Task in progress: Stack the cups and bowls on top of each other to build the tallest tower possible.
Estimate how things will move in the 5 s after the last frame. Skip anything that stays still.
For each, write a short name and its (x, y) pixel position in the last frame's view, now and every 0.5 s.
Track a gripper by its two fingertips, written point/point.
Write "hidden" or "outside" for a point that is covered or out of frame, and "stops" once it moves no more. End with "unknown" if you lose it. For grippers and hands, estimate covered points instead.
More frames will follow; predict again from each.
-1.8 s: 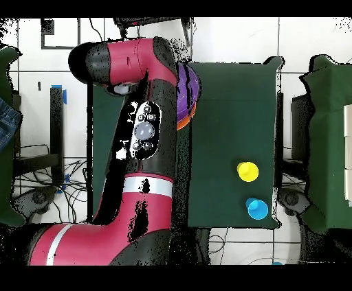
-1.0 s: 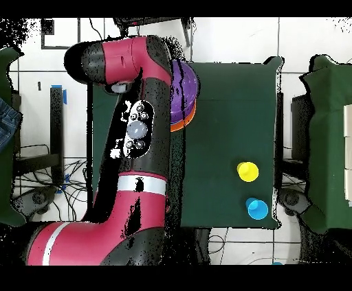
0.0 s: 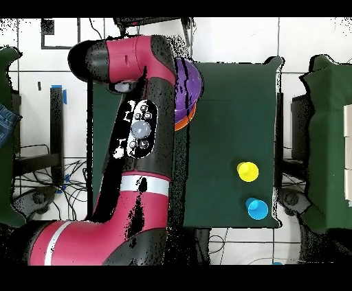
purple bowl: (174, 85) (176, 85) (181, 85) (187, 86) (189, 88) (191, 92) (193, 93) (187, 94) (182, 95) stops
gripper: (152, 77)/(152, 77) (154, 76)/(154, 76) (160, 77)/(160, 77) (164, 77)/(164, 77) (166, 81)/(166, 81) (167, 86)/(167, 86) (168, 86)/(168, 86) (162, 85)/(162, 85) (158, 86)/(158, 86) stops

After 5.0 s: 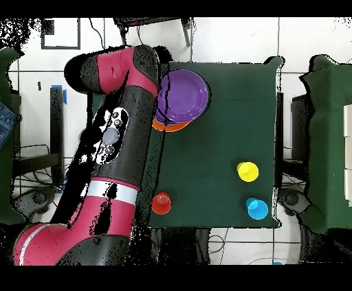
purple bowl: (181, 96) (181, 93) (173, 92) (166, 91) (164, 91) (164, 91) (166, 91) (168, 91) (171, 90) (174, 89) (177, 89)
gripper: (159, 86)/(159, 86) (158, 83)/(158, 83) (151, 81)/(151, 81) (143, 81)/(143, 81) (141, 81)/(141, 81) (142, 80)/(142, 80) (142, 80)/(142, 80) (144, 80)/(144, 80) (147, 78)/(147, 78) (150, 76)/(150, 76) (154, 76)/(154, 76)

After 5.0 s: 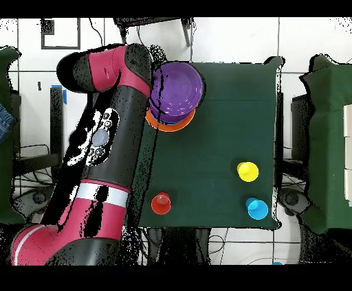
purple bowl: (177, 89) (180, 94) (180, 94) (179, 93) (179, 93) (179, 94) (178, 94) (178, 94) (178, 93) (182, 97) (182, 99)
gripper: (154, 76)/(154, 76) (158, 82)/(158, 82) (157, 83)/(157, 83) (157, 83)/(157, 83) (157, 83)/(157, 83) (157, 83)/(157, 83) (156, 82)/(156, 82) (156, 81)/(156, 81) (156, 80)/(156, 80) (160, 82)/(160, 82) (161, 85)/(161, 85)

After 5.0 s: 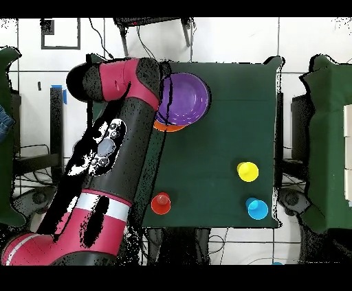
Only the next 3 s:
purple bowl: (182, 99) (181, 99) (178, 101) (176, 101) (175, 100) (176, 100) (179, 101)

